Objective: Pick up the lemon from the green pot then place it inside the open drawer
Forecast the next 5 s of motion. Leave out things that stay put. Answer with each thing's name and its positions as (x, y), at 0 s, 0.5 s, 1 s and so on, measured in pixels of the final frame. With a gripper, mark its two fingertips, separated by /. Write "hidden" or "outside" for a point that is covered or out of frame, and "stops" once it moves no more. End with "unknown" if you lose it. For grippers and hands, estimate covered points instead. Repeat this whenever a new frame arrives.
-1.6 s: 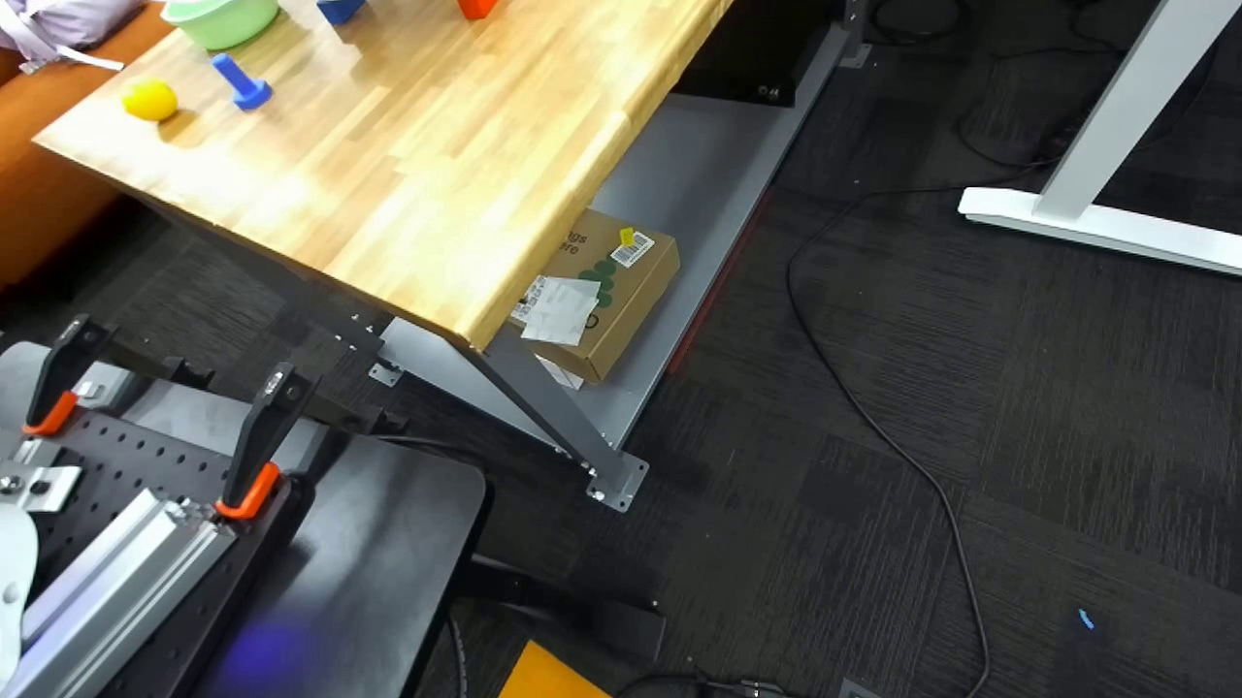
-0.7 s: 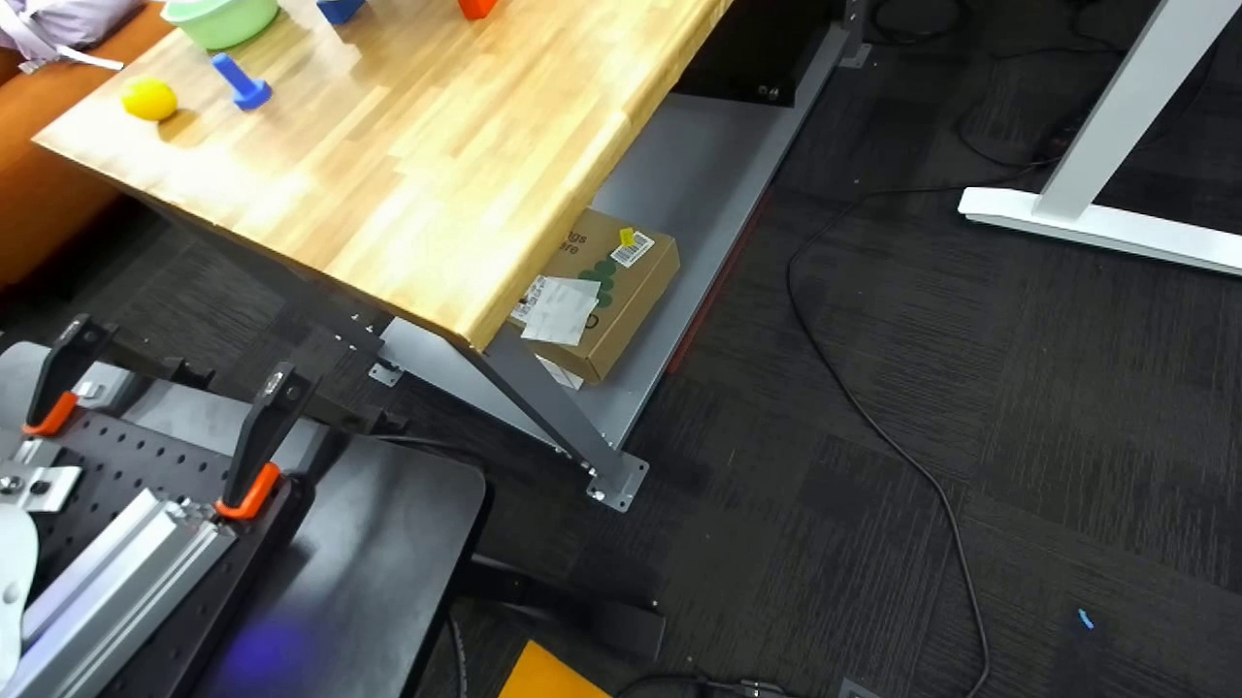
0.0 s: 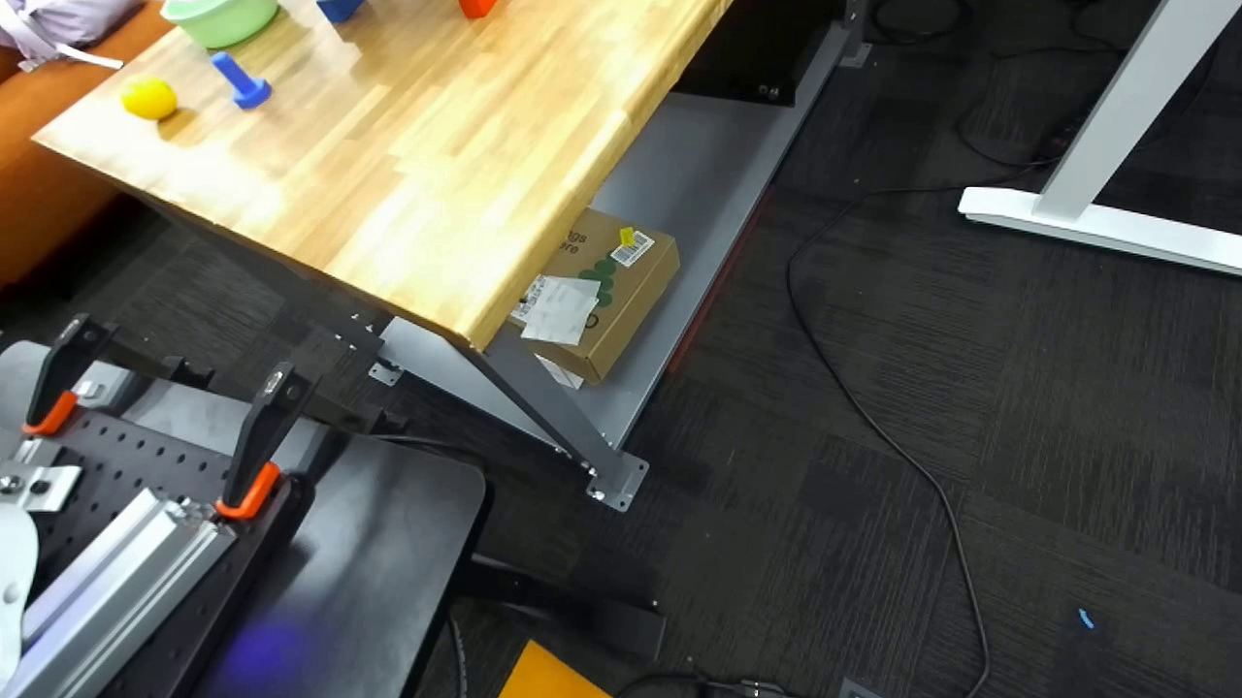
black robot gripper: (18, 12)/(85, 0) (9, 7)/(79, 0) (19, 12)/(87, 0) (33, 21)/(99, 1) (63, 44)/(125, 22) (88, 71)/(146, 47) (79, 83)/(139, 57) (56, 88)/(124, 60) (63, 96)/(134, 67) (69, 94)/(141, 66) (72, 97)/(144, 72)

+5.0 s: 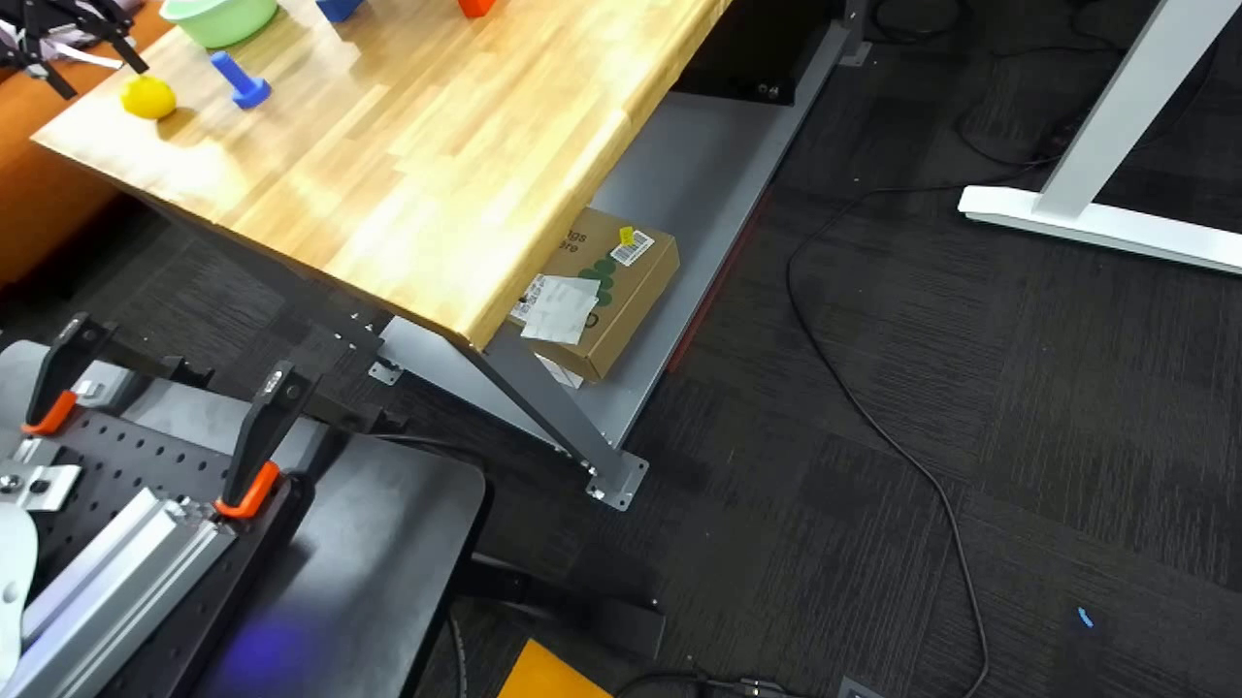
yellow lemon: (147, 97) (147, 97) (147, 97) (147, 98) (146, 98) (134, 92) (75, 57) (16, 22) hidden hidden hidden
black robot gripper: (72, 97)/(144, 72) (52, 71)/(128, 46) (81, 87)/(151, 66) (97, 93)/(157, 74) (112, 98)/(162, 81) (114, 96)/(155, 80) (62, 61)/(98, 44) (10, 26)/(41, 7) outside outside outside

